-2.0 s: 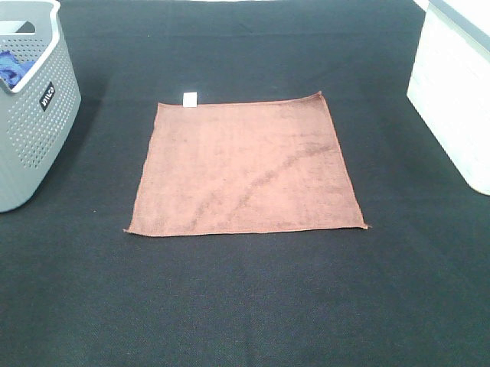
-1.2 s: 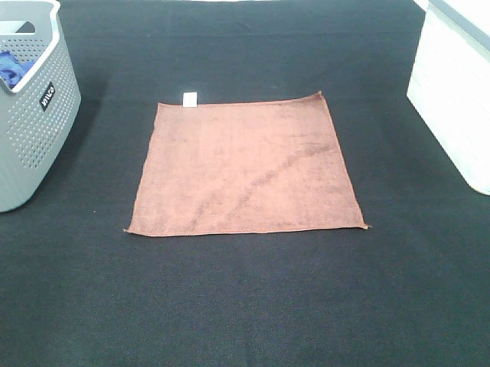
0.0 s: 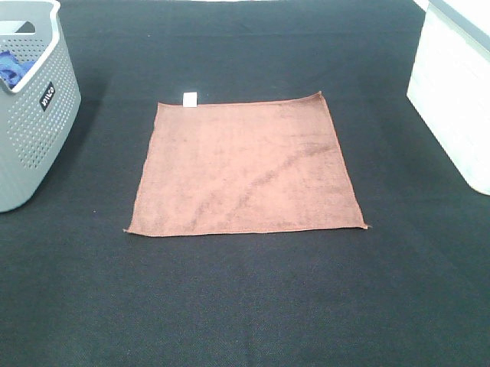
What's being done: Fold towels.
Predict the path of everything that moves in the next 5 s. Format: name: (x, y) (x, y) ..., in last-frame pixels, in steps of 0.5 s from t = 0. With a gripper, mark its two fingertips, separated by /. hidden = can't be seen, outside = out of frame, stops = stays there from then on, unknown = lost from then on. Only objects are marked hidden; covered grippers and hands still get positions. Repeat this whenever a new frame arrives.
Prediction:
left gripper: outside outside outside outside outside outside (9, 162)/(11, 182) (80, 180)/(56, 202) (129, 192)/(92, 213) (146, 197)/(108, 214) (152, 201)/(116, 215)
right gripper: outside outside outside outside outside outside (479, 138)/(488, 142) (430, 141)/(474, 155) (388, 159)/(442, 173) (362, 173)/(409, 186) (341, 176)/(383, 192)

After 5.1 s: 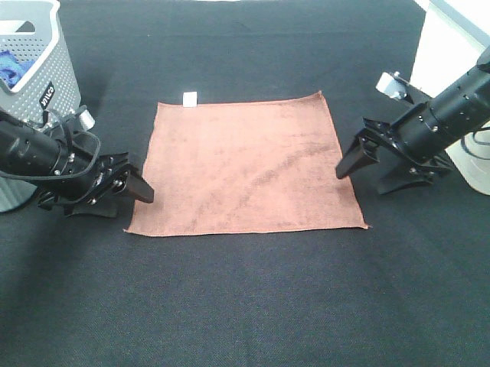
orange towel: (245, 168) (245, 168) (247, 168) (246, 173) (237, 195) (233, 188) (230, 167) (230, 160) stops
left gripper: (152, 201)/(117, 215) (177, 198)/(148, 210) (177, 210)/(169, 213) (165, 224)/(161, 227) (131, 250)/(127, 255) (126, 218)/(122, 222) (140, 155)/(136, 159) (157, 131)/(153, 134) (176, 130)/(149, 136) (170, 139)/(127, 151) (154, 141)/(123, 154)
right gripper: (338, 177)/(379, 193) (316, 190)/(351, 202) (322, 194)/(341, 199) (339, 204)/(343, 205) (352, 228)/(357, 231) (352, 206)/(357, 208) (336, 146)/(340, 148) (324, 131)/(328, 134) (310, 134)/(336, 142) (309, 137)/(356, 150) (315, 141)/(365, 153)

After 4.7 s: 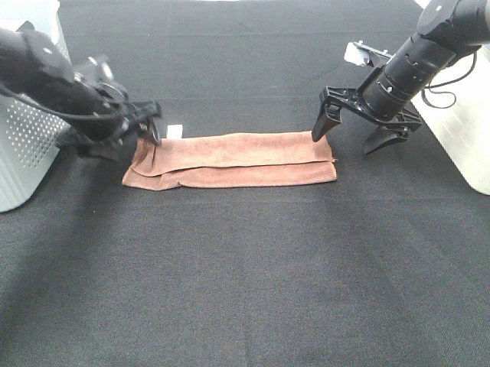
orange towel: (230, 161) (228, 158) (226, 155) (233, 156) (240, 157) (246, 157) (246, 157) (246, 156) (248, 156) stops
left gripper: (158, 144)/(117, 160) (149, 139)/(128, 149) (147, 135)/(143, 139) (191, 132)/(184, 136) (234, 129)/(226, 134) (265, 122)/(254, 127) (247, 97)/(232, 104) (229, 71)/(209, 82) (216, 54)/(192, 66) (214, 58)/(190, 70) (210, 67)/(186, 76)
right gripper: (315, 140)/(365, 152) (315, 142)/(366, 154) (315, 143)/(366, 155) (315, 143)/(366, 155) (315, 143)/(366, 155) (309, 142)/(359, 155) (279, 135)/(324, 155) (248, 129)/(288, 154) (233, 125)/(271, 154) (263, 125)/(302, 152) (287, 119)/(325, 144)

